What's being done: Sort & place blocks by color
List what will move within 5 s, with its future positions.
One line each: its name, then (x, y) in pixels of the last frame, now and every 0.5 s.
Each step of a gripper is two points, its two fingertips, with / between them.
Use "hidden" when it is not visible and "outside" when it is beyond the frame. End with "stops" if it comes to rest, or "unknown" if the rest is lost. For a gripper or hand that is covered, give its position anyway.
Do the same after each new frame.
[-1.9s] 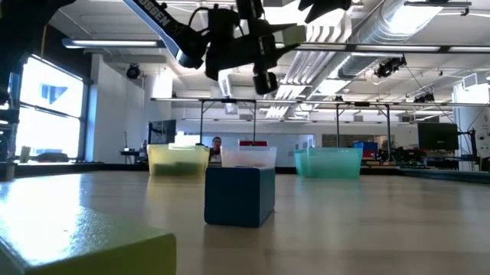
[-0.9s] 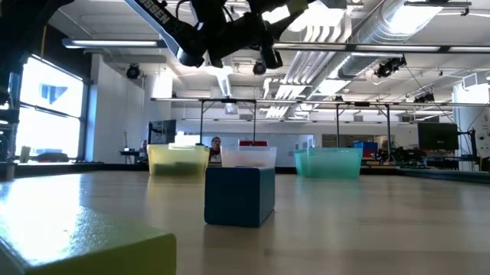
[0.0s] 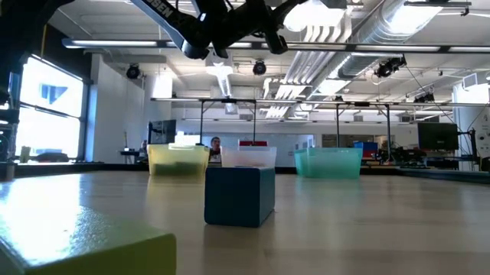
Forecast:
small green block: (299, 0) (303, 3) (308, 7) (313, 13) (323, 55) (337, 113) (338, 132) (331, 147) (318, 170) stops
robot's left gripper: outside outside (304, 10)/outside (294, 20)/(288, 1) (300, 61)/(299, 42) (289, 110)/(295, 94) (275, 134)/(284, 123) (276, 138)/(285, 126) (269, 124)/(278, 113) (239, 117)/(250, 108) (229, 117)/(241, 109)
robot's right gripper: outside/(297, 1) outside/(297, 1) (299, 5)/(304, 8) (310, 30)/(316, 30) (328, 86)/(334, 86) (331, 120)/(338, 122) (330, 136)/(338, 138) (328, 136)/(340, 140) (320, 121)/(330, 128) (326, 75)/(332, 88) (365, 36)/(360, 59)

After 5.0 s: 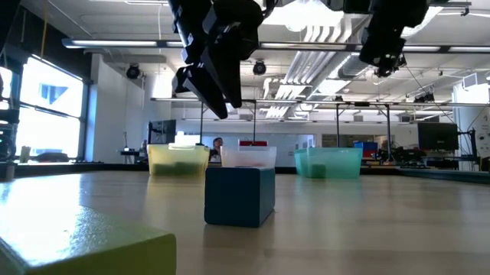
robot's left gripper: (229, 117)/(241, 109) (227, 117)/(236, 109) (228, 117)/(236, 110) (228, 117)/(236, 110) (228, 117)/(236, 110) (228, 117)/(236, 110) (229, 117)/(236, 110) (229, 117)/(236, 110) (229, 117)/(235, 110) (239, 111)/(244, 96) (280, 62)/(285, 36)
robot's right gripper: (365, 36)/(360, 59) outside/(399, 28) outside/(430, 14) outside outside outside outside outside outside outside (364, 27)/(363, 33)

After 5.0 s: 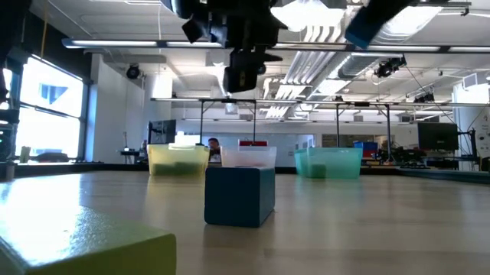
small blue block: (362, 31) (331, 3) hidden hidden hidden hidden (315, 1) (295, 47) (267, 99) (221, 110) (202, 118)
robot's left gripper: (280, 62)/(285, 36) (311, 15)/outside (314, 12)/outside (314, 5)/outside (313, 1)/outside (314, 3)/outside (312, 5)/outside (303, 34)/(304, 24) (261, 102)/(267, 97) (216, 108)/(222, 107) (182, 120)/(188, 122)
robot's right gripper: (364, 27)/(363, 33) outside/(332, 2) outside outside outside outside outside (317, 4)/(322, 2) (325, 14)/(329, 10) (328, 31)/(331, 27) (327, 39)/(331, 36)

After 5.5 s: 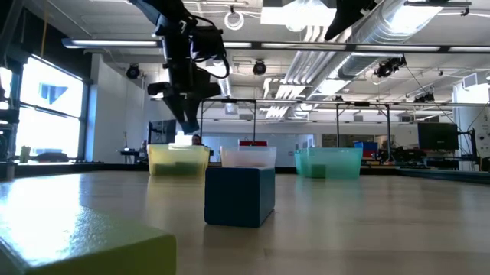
small blue block: (191, 127) (186, 145) hidden hidden hidden hidden hidden hidden hidden hidden hidden
robot's left gripper: (181, 123)/(189, 125) (179, 143)/(187, 144) (176, 143)/(188, 146) (186, 127)/(199, 125) (182, 70)/(195, 60) (151, 54)/(161, 41) (136, 38)/(143, 21) (134, 32)/(139, 12) (139, 31)/(144, 12) (140, 31)/(145, 11) (160, 24)/(169, 3)
robot's right gripper: (325, 40)/(329, 38) (323, 38)/(327, 38) (317, 31)/(320, 35) outside/(305, 15) outside/(280, 10) (265, 57)/(260, 70) (246, 131)/(240, 134) (244, 179)/(238, 175) (243, 192)/(242, 190) (235, 155)/(235, 156) (233, 113)/(237, 115)

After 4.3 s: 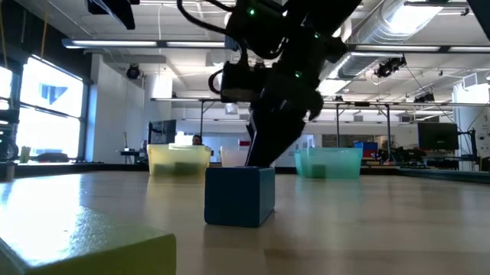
flat red block: hidden (233, 115) (247, 123) hidden hidden hidden hidden hidden hidden hidden hidden
long green block: (69, 247) (69, 247) (69, 247) (69, 247) (69, 247) (69, 247) (69, 247) (69, 247) (69, 247) (74, 247) (93, 246)
robot's left gripper: (139, 31)/(145, 12) (145, 30)/(153, 11) (177, 17)/outside (181, 14)/outside (177, 11)/outside (184, 16)/outside (211, 19)/outside (204, 66)/(156, 38) (176, 129)/(100, 113) (172, 187)/(84, 191) (183, 218)/(115, 237)
robot's right gripper: (244, 181)/(244, 181) (231, 120)/(234, 121) (242, 121)/(247, 123) (245, 139)/(252, 141) (246, 120)/(258, 125) (252, 62)/(266, 72) (254, 45)/(269, 58) (256, 44)/(271, 57) (259, 45)/(275, 58) (260, 45)/(276, 58) (263, 49)/(279, 61)

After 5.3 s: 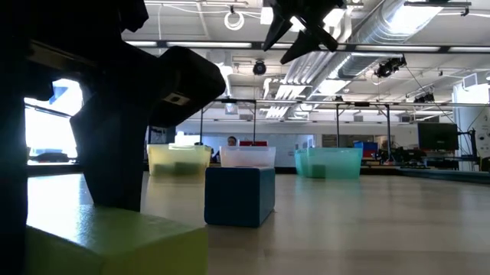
long green block: (103, 246) (162, 170) (225, 91) (256, 87) (273, 94) (285, 86) (296, 78) (300, 67) (303, 74) (313, 95) (321, 131)
robot's left gripper: (171, 221)/(137, 230) (187, 181)/(162, 186) (233, 104)/(223, 103) (257, 94)/(254, 93) (264, 107)/(264, 107) (275, 105)/(277, 105) (286, 84)/(291, 84) (292, 65)/(297, 66) (290, 63)/(296, 65) (286, 67)/(292, 69) (280, 74)/(287, 75)
robot's right gripper: (264, 50)/(280, 62) (271, 61)/(287, 70) (273, 67)/(286, 78) (274, 68)/(285, 81) (284, 63)/(292, 81) (293, 59)/(297, 79) (298, 62)/(301, 82) (297, 63)/(300, 78) (299, 73)/(300, 76) (310, 96)/(312, 97) (318, 127)/(319, 127)

